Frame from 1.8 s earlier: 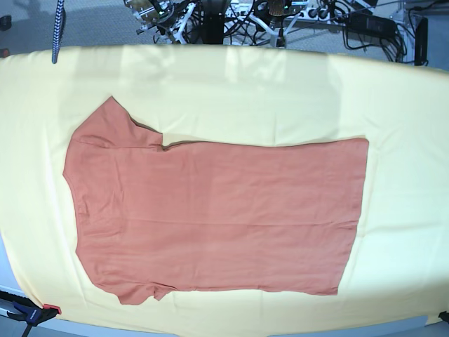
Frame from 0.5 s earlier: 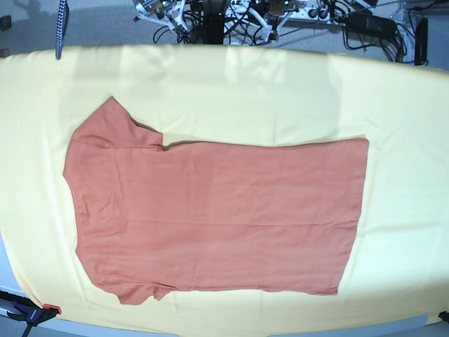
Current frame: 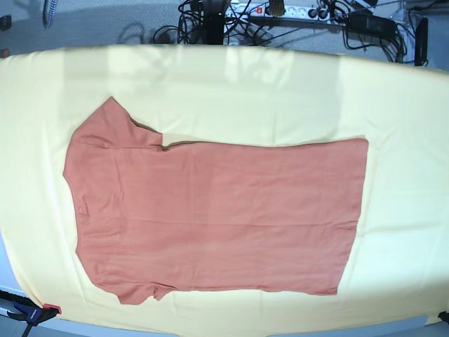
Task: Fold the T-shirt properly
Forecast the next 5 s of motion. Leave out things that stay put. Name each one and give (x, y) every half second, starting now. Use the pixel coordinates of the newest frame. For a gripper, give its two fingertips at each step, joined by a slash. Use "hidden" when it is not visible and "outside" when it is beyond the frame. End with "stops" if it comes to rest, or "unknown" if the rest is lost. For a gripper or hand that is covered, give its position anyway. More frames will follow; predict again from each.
salmon-red T-shirt: (206, 211) (206, 211) (206, 211) (206, 211) (206, 211) (206, 211) (206, 212) (206, 212) (206, 213) (204, 205) (201, 185)
robot's left gripper: outside outside (309, 10)/(308, 10) (335, 54)/(335, 54) (348, 96)/(348, 96) (374, 136)/(364, 111) (354, 159)/(348, 134) (338, 158)/(338, 156) (339, 159)/(339, 157) (348, 157)/(348, 155) (347, 137)/(346, 135)
robot's right gripper: outside outside outside (60, 72)/(59, 72) (113, 99)/(112, 100) (122, 92)/(116, 98) (125, 88)/(114, 97) (127, 81)/(113, 95) (122, 102)/(109, 116) (96, 115)/(94, 117) (83, 92)/(81, 94)

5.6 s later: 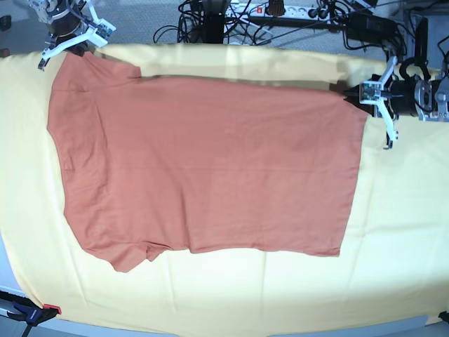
salmon-red T-shirt: (198, 161) (199, 164) (199, 167) (201, 172) (203, 178) (203, 180) stops
robot's left gripper: (346, 97)/(347, 95) (349, 86)/(349, 84) (337, 111)/(337, 109) (335, 146)/(335, 144) (342, 168)/(341, 166) (336, 158)/(336, 156) (340, 163)/(338, 157) (355, 173)/(348, 148) (352, 150)/(350, 124) (349, 150)/(347, 124) (350, 141)/(350, 136)
robot's right gripper: (82, 52)/(81, 54) (83, 59)/(82, 60) (102, 102)/(101, 104) (90, 145)/(88, 147) (87, 154)/(86, 156) (92, 159)/(90, 161) (88, 154)/(82, 159) (81, 161)/(62, 176) (80, 111)/(67, 132) (71, 112)/(59, 131) (62, 120)/(61, 122)

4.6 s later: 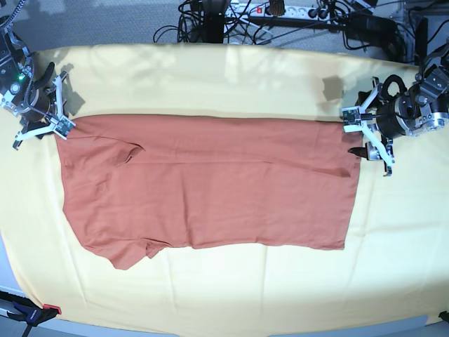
salmon-red T-shirt: (203, 182) (203, 182) (203, 182) (203, 182) (203, 182) (199, 171) (197, 153) (196, 144) (196, 135) stops
robot's left gripper: (350, 151)/(347, 126) (351, 140)/(350, 129) (357, 144)/(356, 118) (351, 150)/(349, 126) (352, 147)/(352, 145) (356, 133)/(356, 131) (362, 121)/(362, 119) (366, 97)/(366, 95) (373, 108)/(374, 86) (393, 190)/(384, 170) (401, 195)/(389, 192)
robot's right gripper: (66, 116)/(59, 125) (63, 120)/(61, 122) (63, 119)/(57, 127) (63, 119)/(57, 127) (56, 120)/(54, 123) (44, 108)/(43, 111) (45, 81)/(44, 84) (38, 75)/(36, 78) (38, 60)/(30, 76) (36, 109)/(27, 128) (47, 120)/(38, 138)

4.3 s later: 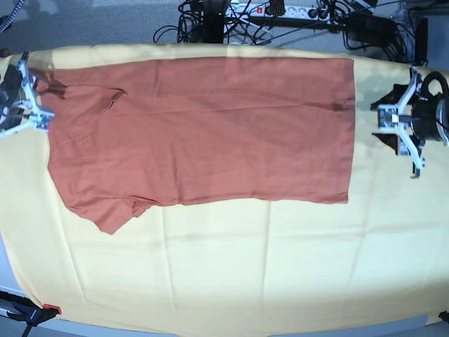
salmon-red T-shirt: (196, 135) (196, 135) (196, 135) (196, 135) (196, 135) (196, 135) (196, 135) (197, 136) (197, 137) (198, 141) (199, 147)
robot's left gripper: (374, 131)/(374, 108) (404, 203)/(393, 194) (369, 193)/(358, 192) (321, 194)/(311, 192) (320, 192)/(319, 192) (320, 192)/(319, 192) (319, 191)/(318, 191) (319, 191)/(319, 191) (321, 194)/(321, 194) (329, 219)/(329, 219) (328, 217)/(328, 217)
robot's right gripper: (34, 81)/(26, 99) (41, 121)/(32, 140) (49, 121)/(40, 139) (64, 125)/(53, 143) (71, 200)/(50, 211) (75, 221)/(56, 221) (92, 211)/(78, 208) (90, 215)/(79, 214) (84, 215)/(82, 215) (79, 221)/(77, 221) (80, 226)/(78, 225)

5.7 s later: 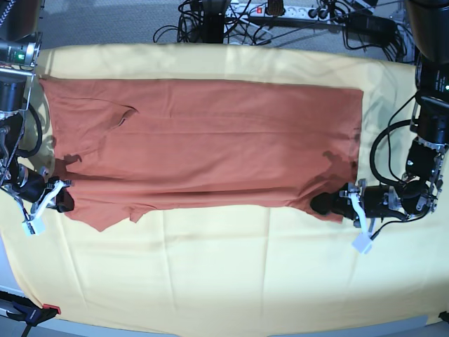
salmon-red T-shirt: (199, 147) (201, 148) (202, 147) (200, 143) (197, 138) (192, 132) (190, 129) stops
robot's left gripper: (312, 204)/(312, 204) (325, 204)/(325, 204) (339, 207)/(338, 207) (337, 196)/(336, 195) (327, 158)/(327, 158) (334, 143)/(334, 143) (331, 122)/(324, 113) stops
robot's right gripper: (76, 212)/(74, 212) (73, 213)/(71, 213) (74, 213)/(72, 214) (78, 205)/(76, 205) (72, 199)/(70, 200) (71, 200)/(69, 200) (77, 215)/(61, 216) (113, 207)/(97, 209) (113, 195)/(97, 197) (110, 207)/(108, 207) (117, 189)/(116, 190)

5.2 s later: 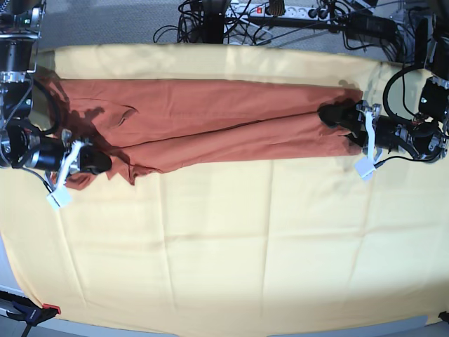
salmon-red T-shirt: (193, 126) (196, 125) (198, 124) (198, 124) (198, 124) (198, 124) (198, 124) (198, 124) (198, 124) (206, 126) (211, 127)
robot's left gripper: (328, 122)/(322, 113) (328, 122)/(322, 113) (329, 122)/(323, 112) (360, 126)/(353, 116) (376, 121)/(369, 111) (412, 174)/(403, 167) (402, 140)/(393, 138) (365, 132)/(358, 132) (331, 124)/(323, 121) (341, 135)/(340, 135) (375, 142)/(374, 142)
robot's right gripper: (115, 169)/(113, 170) (98, 132)/(97, 133) (83, 128)/(82, 129) (85, 121)/(79, 126) (79, 130)/(69, 143) (103, 136)/(102, 136) (103, 125)/(102, 125) (105, 126)/(104, 127) (105, 126)/(104, 127) (107, 129)/(107, 130) (119, 141)/(105, 151)

